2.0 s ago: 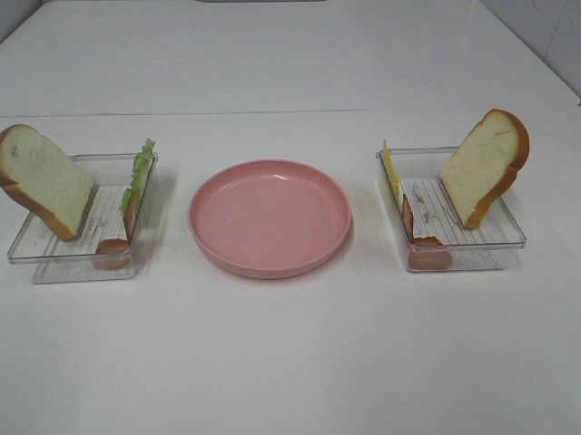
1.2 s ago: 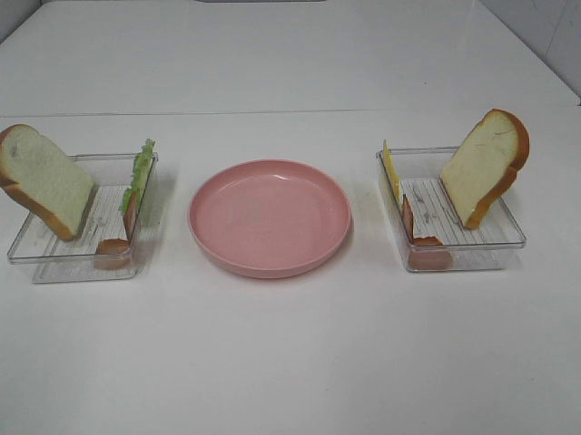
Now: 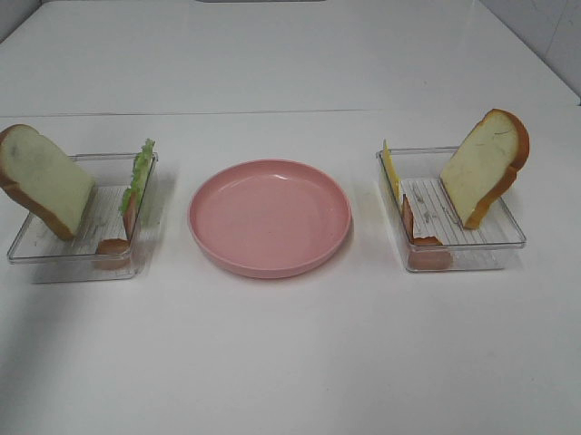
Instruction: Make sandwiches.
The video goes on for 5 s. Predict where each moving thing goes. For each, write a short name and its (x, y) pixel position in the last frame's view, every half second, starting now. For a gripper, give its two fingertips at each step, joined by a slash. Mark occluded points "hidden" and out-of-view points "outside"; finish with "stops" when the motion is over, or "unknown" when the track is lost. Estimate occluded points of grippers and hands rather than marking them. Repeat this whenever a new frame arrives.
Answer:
white bread slice: (45, 182) (45, 182) (45, 182) (44, 179) (37, 162) (29, 104) (74, 46) (194, 45) (274, 127) (284, 164) (294, 189)
black robot gripper: outside outside (0, 153)/(47, 145) (2, 177)/(48, 171) (12, 154)/(37, 150) (10, 91)/(26, 87) (51, 27)/(65, 21) (172, 27)/(188, 17) (256, 118)/(272, 109) (266, 158)/(283, 149) (277, 182)/(294, 174)

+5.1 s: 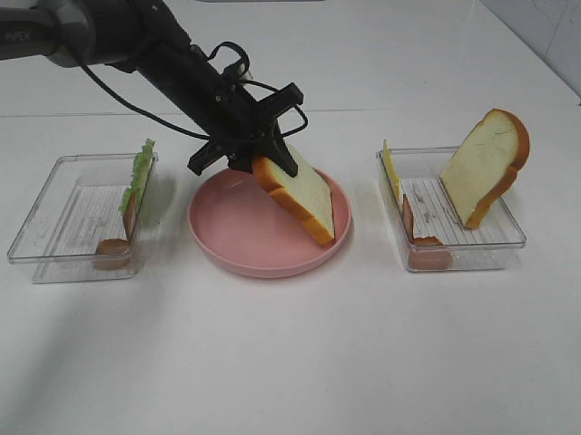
white bread slice: (296, 192) (288, 197) (278, 202) (273, 207) (270, 214) stops
black robot gripper: (279, 185)/(295, 177) (267, 193)/(283, 184) (246, 199)/(291, 183) (231, 209)/(280, 193) (225, 170)/(276, 154) (214, 114)/(268, 95) (136, 47)/(199, 33) (70, 82)/(140, 75) (72, 160)/(137, 148) (76, 171)/(143, 161) (85, 170)/(167, 157)

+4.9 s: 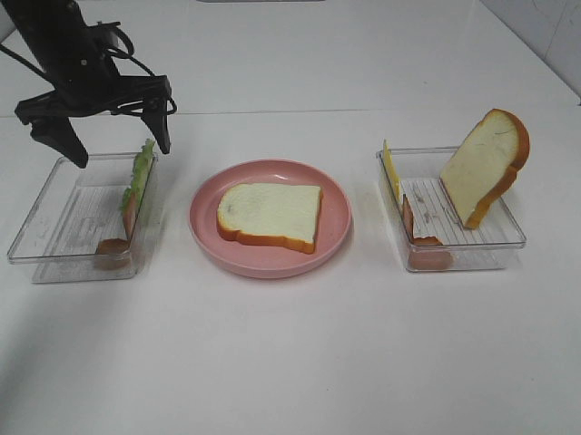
green lettuce leaf: (138, 179) (138, 179) (138, 179) (133, 178) (127, 167) (121, 150) (128, 120) (172, 52) (238, 91) (290, 134) (308, 174)
black robot gripper: (83, 168)/(166, 154) (98, 183)/(174, 174) (93, 186)/(159, 183) (116, 176)/(140, 174) (125, 157)/(131, 156) (119, 136)/(125, 135) (126, 100)/(131, 99) (165, 23)/(170, 21) (239, 70)/(244, 63) (287, 117)/(292, 109) (302, 157)/(307, 150)

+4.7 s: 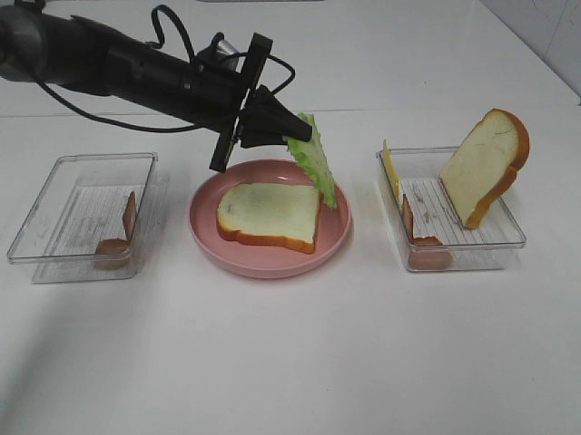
green lettuce leaf: (312, 158) (305, 188) (295, 194) (286, 195) (272, 207) (268, 213) stops
black robot gripper: (307, 141)/(312, 134) (298, 171)/(302, 164) (285, 176)/(290, 169) (271, 176)/(277, 169) (247, 189)/(268, 182) (226, 174)/(272, 151) outside outside outside (59, 185)/(129, 174) (96, 206)/(161, 202)

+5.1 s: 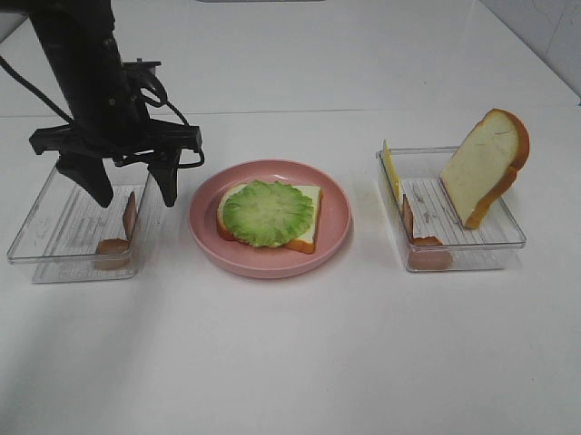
bacon strip: (122, 234) (122, 234) (122, 234) (122, 234) (120, 235) (134, 200) (194, 103) (233, 108) (283, 140) (297, 165) (307, 181)
black robot gripper: (106, 208)/(170, 207) (91, 209)/(156, 209) (99, 232)/(158, 232) (117, 233)/(141, 233) (126, 233)/(133, 232) (138, 192)/(145, 191) (185, 91)/(193, 86) (229, 95)/(236, 89) (280, 126)/(287, 120) (294, 153)/(301, 146) (303, 168)/(310, 161)

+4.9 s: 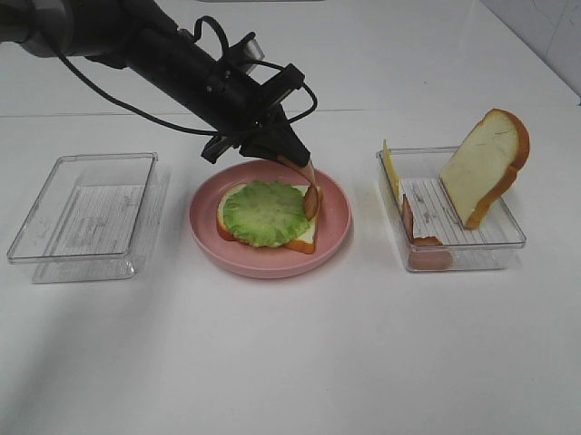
bacon strip: (307, 181) (309, 179) (311, 179) (307, 187) (287, 201) (285, 206) stops
black robot gripper: (302, 169)/(310, 161) (305, 166)/(313, 159) (304, 169)/(312, 161) (294, 178)/(302, 171) (270, 194)/(278, 188) (255, 195)/(264, 188) (216, 178)/(245, 177) (180, 133)/(228, 135) outside outside outside

